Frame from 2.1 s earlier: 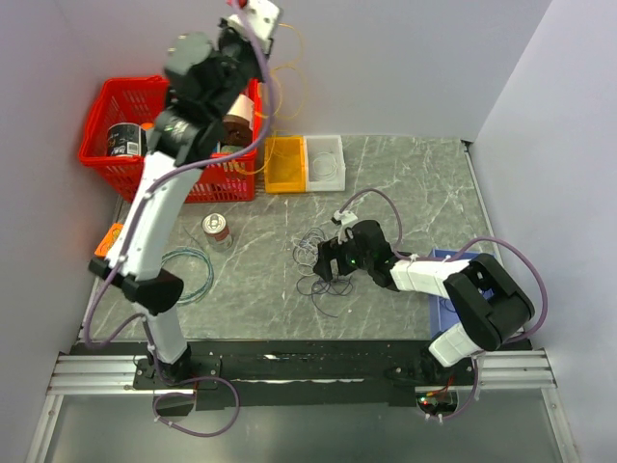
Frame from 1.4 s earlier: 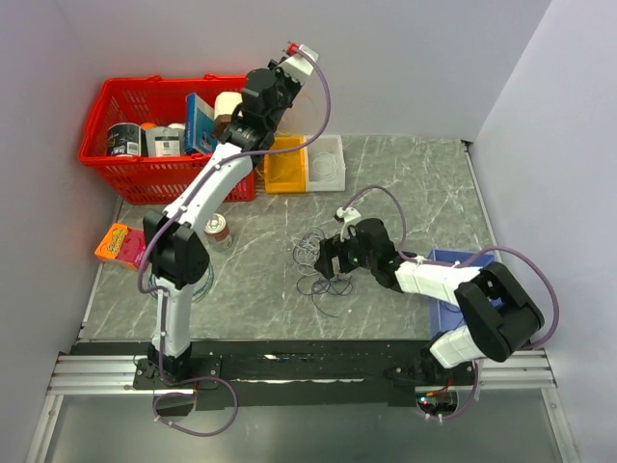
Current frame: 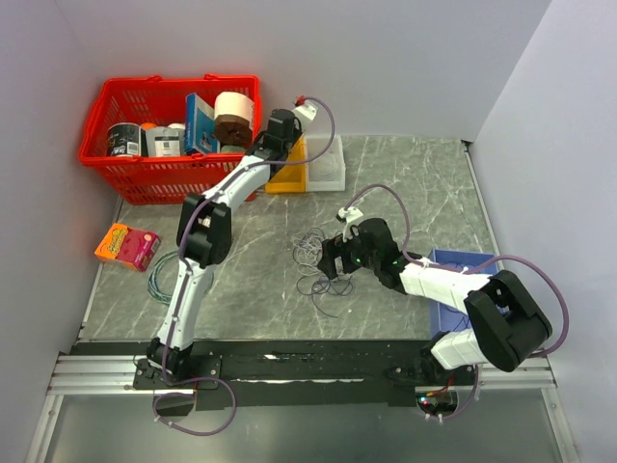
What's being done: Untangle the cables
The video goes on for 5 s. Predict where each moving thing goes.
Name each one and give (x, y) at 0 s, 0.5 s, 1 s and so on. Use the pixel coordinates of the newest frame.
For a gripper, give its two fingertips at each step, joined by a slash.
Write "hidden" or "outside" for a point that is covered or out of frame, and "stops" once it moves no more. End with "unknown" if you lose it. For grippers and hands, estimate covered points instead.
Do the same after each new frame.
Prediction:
dark purple cable: (316, 261) (316, 261) (316, 261) (316, 261) (317, 261) (319, 261) (322, 261) (325, 260) (329, 252) (372, 225) (447, 186)
white cable: (314, 250) (314, 250) (314, 250) (315, 250) (317, 251) (320, 253) (323, 255) (324, 255) (327, 256) (335, 259) (347, 262)
white cable: (316, 253) (316, 253) (316, 253) (317, 253) (319, 254) (322, 256) (325, 257) (326, 258) (329, 260) (337, 263) (350, 267)
robot's left gripper: (283, 133)/(283, 133) (277, 158)/(284, 164) (277, 129)/(298, 143) (308, 150)/(322, 168) (308, 193)/(321, 211) (297, 233)/(312, 246) (299, 242)/(312, 253) (300, 244)/(312, 254) (305, 253)/(314, 259) stops
robot's right gripper: (318, 265)/(342, 252) (319, 265)/(342, 252) (319, 264)/(342, 251) (320, 265)/(344, 253) (348, 243)/(374, 237) (347, 255)/(370, 254) (336, 237)/(360, 234) (330, 236)/(339, 236) (343, 212)/(343, 212) (426, 136)/(426, 136) (554, 77)/(554, 77)

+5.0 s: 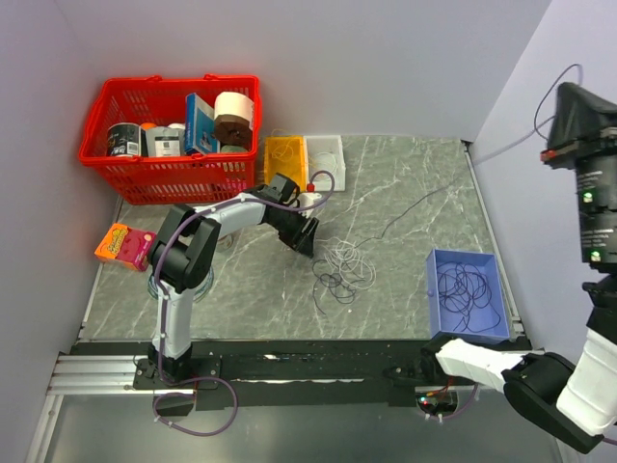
dark purple cable: (453, 183) (472, 174) (496, 196) (499, 223) (472, 254) (464, 281) (462, 290) stops
white cable: (348, 262) (348, 261) (348, 263) (348, 264) (348, 264) (348, 264) (348, 264) (348, 264) (347, 264) (345, 259) (346, 237)
white cable: (351, 267) (351, 267) (351, 267) (351, 267) (351, 267) (351, 267) (351, 267) (351, 267) (349, 267) (344, 264) (337, 256)
robot's left gripper: (304, 249)/(313, 256) (300, 243)/(311, 253) (318, 215)/(329, 235) (325, 229)/(333, 250) (322, 232)/(331, 252) (315, 234)/(325, 256) (313, 230)/(323, 252) (301, 224)/(313, 244) (289, 224)/(303, 243) (289, 226)/(302, 244) (302, 221)/(314, 240)
robot's right gripper: (560, 76)/(560, 76) outside outside (575, 144)/(575, 144) (538, 201)/(538, 201) (491, 263)/(491, 263) (458, 251)/(487, 274) (382, 227)/(410, 225) (351, 263)/(367, 261) (364, 268)/(364, 268) (356, 215)/(356, 215)

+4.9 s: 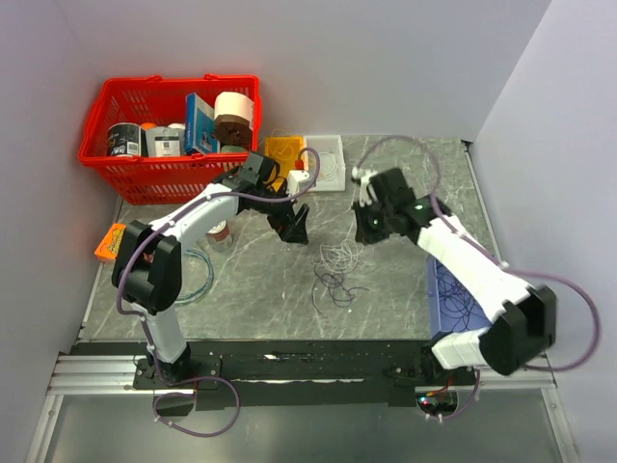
white cable: (342, 251) (358, 197) (400, 136) (392, 73) (360, 71) (347, 97) (345, 83) (348, 83) (343, 85) (338, 83) (332, 89)
white cable: (338, 259) (335, 247) (349, 282) (369, 278) (371, 266) stops
robot's left gripper: (297, 223)/(309, 242) (308, 222)/(319, 241) (305, 218)/(317, 239) (308, 202)/(317, 227) (334, 193)/(341, 221) (306, 229)/(316, 254) (283, 246)/(296, 269) (269, 240)/(285, 261) stops
robot's right gripper: (357, 238)/(357, 238) (370, 151)/(370, 151) (416, 32)/(416, 32) outside outside (330, 16)/(330, 16) (354, 3)/(354, 3) (341, 30)/(341, 30) (348, 6)/(348, 6) (347, 1)/(347, 1) (336, 31)/(336, 31)

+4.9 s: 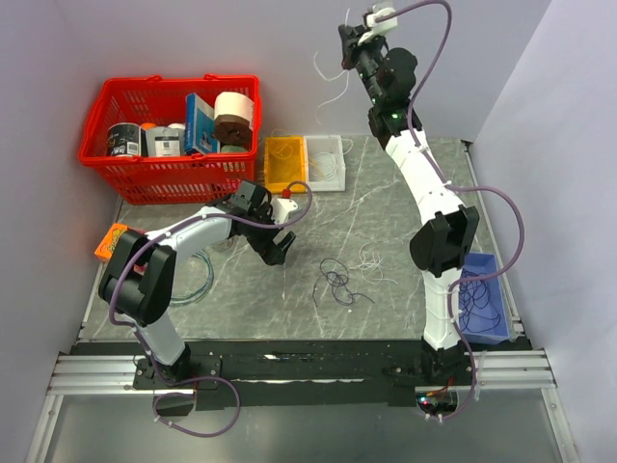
dark purple cable: (338, 284) (338, 284) (338, 284) (338, 284) (338, 284) (338, 284) (338, 284) (334, 267) (327, 243) (330, 205) (332, 195)
white cable: (334, 87) (324, 109) (325, 154) (324, 160) stops
robot's left gripper: (268, 241)/(284, 262) (268, 241)/(284, 262) (268, 241)/(284, 262) (267, 242)/(283, 263) (267, 243)/(283, 263) (270, 243)/(285, 263) (308, 263)/(316, 281) (332, 280)/(332, 282) (329, 232)/(329, 232) (324, 167)/(324, 167) (324, 176)/(324, 176)
robot's right gripper: (338, 26)/(338, 26) (332, 61)/(332, 61) (338, 111)/(338, 111) (323, 136)/(323, 136) (313, 147)/(335, 148) (354, 144)/(386, 144) (370, 230)/(401, 230) (379, 227)/(412, 227) (379, 221)/(410, 215) (340, 229)/(360, 203) (328, 211)/(349, 188)

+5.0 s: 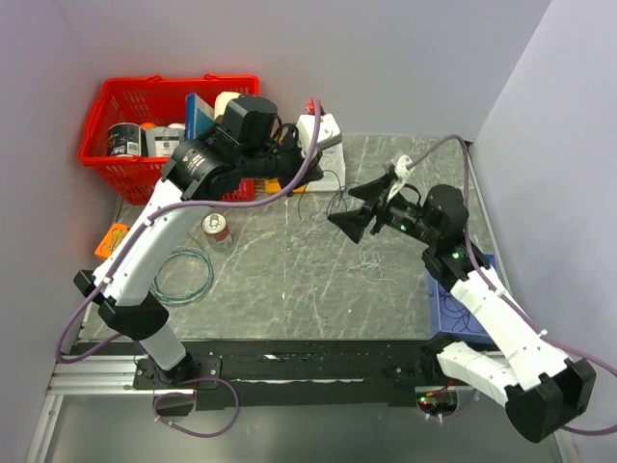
dark purple cable: (333, 196) (324, 186) (317, 181) (320, 184) (322, 186) (321, 185) (316, 154) (252, 93) (231, 81) (246, 111) (278, 159)
robot's left gripper: (324, 176)/(324, 176) (320, 157)/(320, 157) (314, 148)/(314, 148) (314, 149)/(314, 149) (314, 149)/(314, 149) (314, 149)/(314, 149) (280, 108)/(280, 108) (123, 3)/(123, 3) (139, 10)/(139, 10) (239, 62)/(239, 62) (236, 59)/(236, 59)
robot's right gripper: (329, 214)/(348, 190) (322, 212)/(341, 192) (322, 234)/(336, 207) (325, 232)/(338, 203) (324, 237)/(333, 209) (317, 228)/(323, 214) (329, 210)/(329, 210) (384, 223)/(384, 223) (386, 215)/(403, 222) (326, 214)/(346, 188) (254, 191)/(270, 162)

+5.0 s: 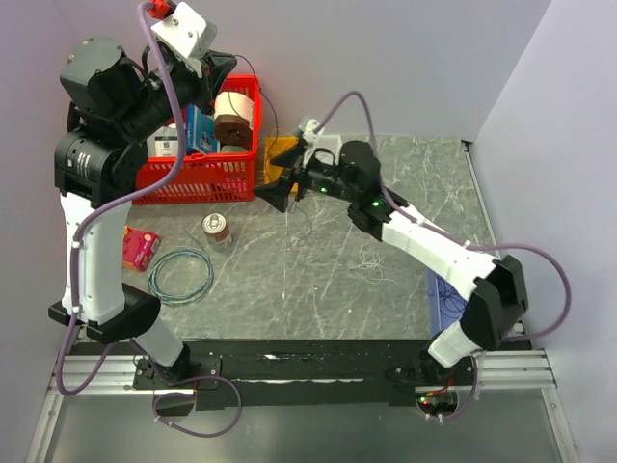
dark purple cable: (279, 159) (273, 169) (387, 198) (454, 242) (463, 260) (461, 277) (455, 285) stops
white cable: (371, 266) (371, 266) (371, 266) (371, 266) (371, 266) (371, 266) (371, 266) (371, 266) (371, 266) (365, 243) (346, 174)
robot's left gripper: (236, 58)/(236, 58) (229, 57)/(229, 57) (250, 134)/(270, 156) (275, 188)/(292, 211) (281, 200)/(296, 222) (282, 202)/(297, 224) (282, 202)/(297, 224) (282, 202)/(297, 224) (276, 199)/(292, 220) (265, 196)/(282, 215) (265, 198)/(282, 217)
robot's right gripper: (251, 191)/(268, 163) (259, 174)/(259, 174) (358, 151)/(358, 151) (484, 183)/(484, 183) (516, 212)/(516, 212) (516, 240)/(516, 240) (467, 276)/(477, 288) (476, 242)/(504, 268) (382, 233)/(416, 235) (373, 262)/(373, 262) (344, 189)/(344, 189)

